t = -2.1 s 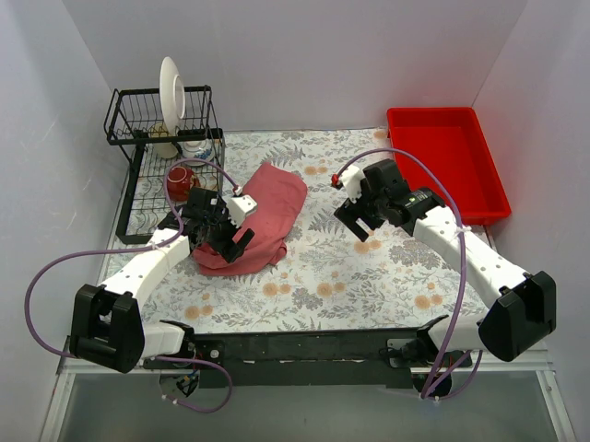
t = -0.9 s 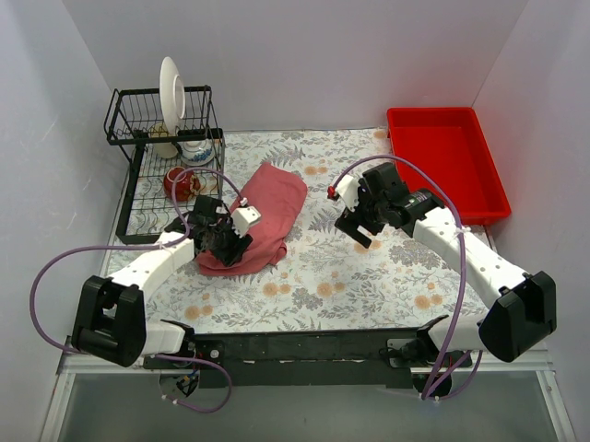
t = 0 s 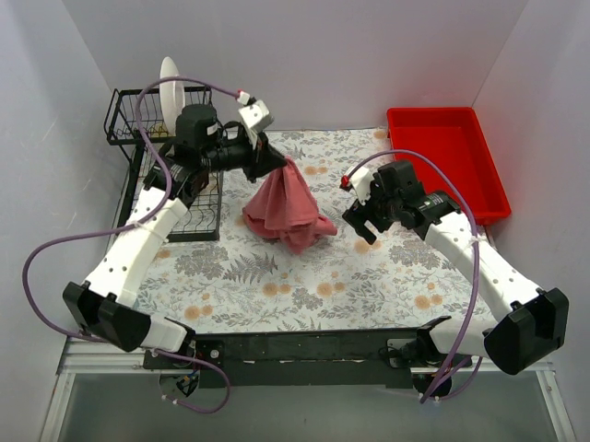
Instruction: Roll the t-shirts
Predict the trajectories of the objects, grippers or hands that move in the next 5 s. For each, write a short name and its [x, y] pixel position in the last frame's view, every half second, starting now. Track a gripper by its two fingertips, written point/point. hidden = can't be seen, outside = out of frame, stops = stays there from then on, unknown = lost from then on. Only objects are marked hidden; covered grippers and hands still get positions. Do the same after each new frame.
salmon-red t-shirt: [287, 212] [297, 211] [304, 210] [304, 210] [304, 210] [304, 210] [301, 206] [291, 186] [283, 216] [284, 248] [287, 251]
robot's left gripper: [288, 160]/[289, 162] [312, 131]/[314, 132] [263, 148]/[284, 158] [250, 212]/[268, 220] [272, 209]/[282, 214] [279, 204]/[281, 205] [274, 184]/[275, 184] [226, 127]/[228, 128] [218, 123]/[220, 125] [230, 200]/[232, 201] [227, 202]/[244, 210]
robot's right gripper: [357, 231]/[375, 207] [355, 229]/[372, 203] [348, 245]/[364, 224] [344, 239]/[351, 233] [363, 217]/[363, 217] [340, 239]/[359, 223] [353, 224]/[353, 224] [390, 167]/[390, 167] [385, 231]/[394, 219] [355, 228]/[367, 213] [333, 285]/[325, 260]

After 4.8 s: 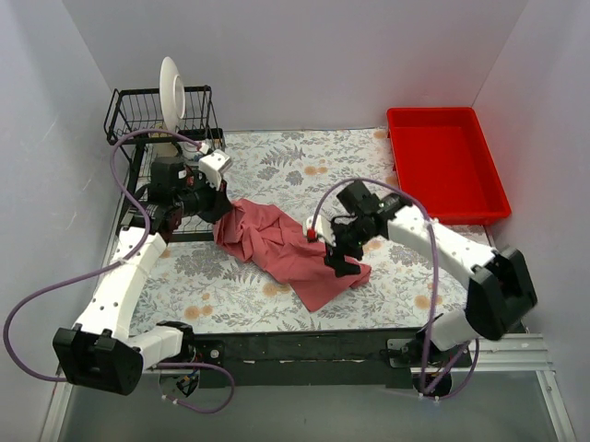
salmon-red t-shirt: [288, 250] [286, 251] [286, 251] [286, 251] [291, 246] [304, 234] [311, 229] [318, 228] [317, 233] stops
robot's left gripper: [232, 205]/[234, 207] [223, 191]/[243, 199] [215, 186]/[236, 194] [211, 185]/[234, 192] [218, 186]/[239, 196] [242, 181]/[259, 191] [249, 200]/[265, 208] [257, 207]/[264, 210] [258, 214]/[264, 218] [256, 185]/[269, 190] [249, 201]/[261, 206]
robot's right gripper: [336, 274]/[333, 249] [331, 308]/[322, 292] [313, 310]/[306, 300] [313, 313]/[307, 305] [314, 249]/[314, 249] [370, 152]/[370, 152] [384, 153]/[384, 153] [384, 153]/[384, 153] [403, 173]/[403, 173] [407, 202]/[407, 202] [404, 204]/[404, 204]

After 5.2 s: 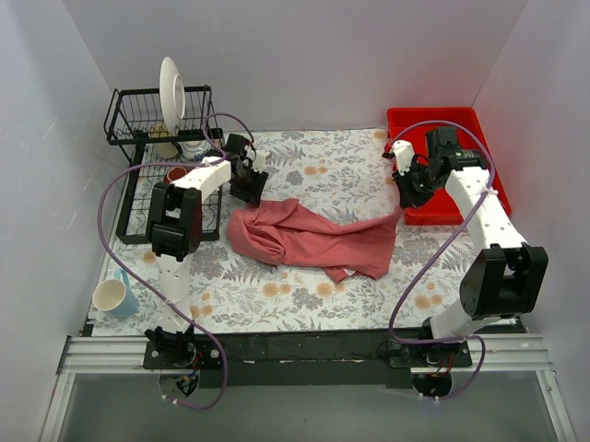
salmon-red t-shirt: [316, 239] [318, 223] [326, 164] [322, 151] [333, 194] [322, 242] [308, 243] [315, 251] [315, 247] [314, 247] [314, 253]
robot's left gripper: [250, 202]/[260, 206] [261, 171]/[262, 172] [187, 88]/[190, 89] [163, 85]/[166, 86] [102, 118]/[107, 120] [95, 43]/[100, 44] [233, 135]/[235, 136] [249, 137]/[250, 138] [247, 138]/[248, 138] [241, 139]/[243, 140] [229, 154]/[230, 156]
robot's right gripper: [402, 204]/[402, 204] [408, 183]/[408, 183] [448, 105]/[448, 105] [499, 55]/[499, 55] outside [572, 30]/[572, 30] [414, 116]/[414, 116] [401, 125]/[401, 125] [409, 124]/[409, 124] [415, 139]/[415, 139] [421, 166]/[421, 166]

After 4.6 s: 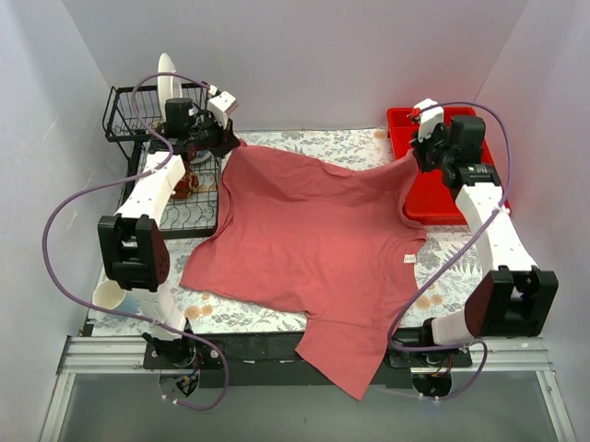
salmon-red t-shirt: [314, 249] [314, 255] [312, 264] [312, 275] [312, 279] [312, 278] [312, 278] [312, 278] [313, 277] [319, 275] [324, 274]
robot's left gripper: [239, 141]/[240, 143] [229, 155]/[230, 156] [227, 160]/[228, 162] [218, 185]/[219, 187] [212, 214]/[212, 216] [212, 201]/[213, 217] [246, 185]/[252, 202] [266, 234]/[271, 247] [266, 274]/[269, 284] [271, 291]/[274, 301] [284, 243]/[291, 257]
robot's right gripper: [416, 151]/[416, 151] [422, 170]/[422, 170] [426, 195]/[426, 195] [419, 228]/[419, 228] [411, 264]/[411, 264] [405, 263]/[410, 254] [408, 241]/[418, 235] [407, 244]/[415, 238] [412, 253]/[415, 248] [419, 238]/[421, 234] [399, 222]/[405, 209]

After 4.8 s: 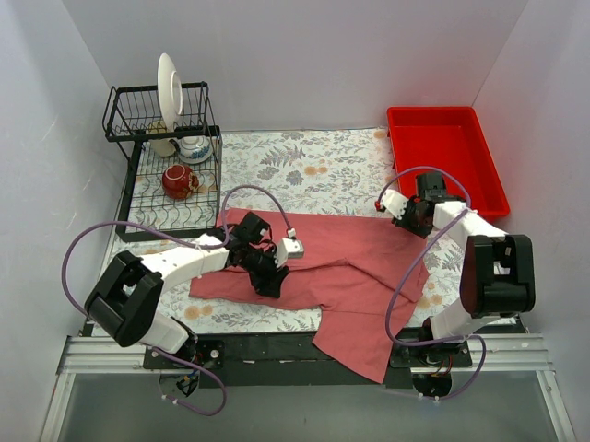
robot's left gripper: [277, 286]/[280, 297] [264, 208]/[276, 218] [252, 205]/[266, 212] [255, 210]/[268, 217] [257, 210]/[270, 217] [259, 210]/[271, 217] [259, 209]/[271, 216] [258, 208]/[271, 216] [248, 181]/[261, 191] [232, 182]/[241, 193] [206, 240]/[209, 257]
robot's right gripper: [416, 232]/[418, 226] [381, 243]/[387, 232] [371, 248]/[375, 239] [414, 269]/[419, 262] [417, 296]/[423, 291] [417, 296]/[423, 291] [417, 298]/[421, 294] [420, 291]/[420, 291] [430, 267]/[430, 267] [421, 262]/[421, 262] [419, 254]/[419, 254]

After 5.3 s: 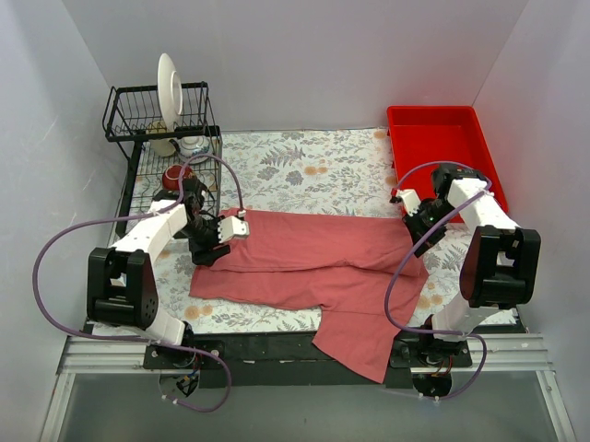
salmon-red t-shirt: [324, 274] [324, 274] [324, 274] [324, 274] [324, 274] [324, 273] [323, 265] [323, 257] [325, 254] [325, 252] [325, 247]
robot's left gripper: [211, 249]/[212, 265] [217, 250]/[218, 266] [218, 253]/[218, 267] [218, 256]/[217, 270] [216, 258]/[215, 270] [217, 249]/[217, 251] [228, 188]/[228, 190] [231, 162]/[232, 165] [232, 163]/[232, 165] [229, 167]/[230, 170] [233, 152]/[234, 154]
robot's right gripper: [417, 255]/[417, 255] [417, 255]/[417, 255] [417, 255]/[417, 255] [417, 255]/[417, 255] [416, 253]/[416, 253] [417, 247]/[417, 247] [428, 208]/[428, 208] [438, 190]/[438, 190] [446, 180]/[446, 180] [445, 172]/[445, 172] [442, 158]/[442, 158]

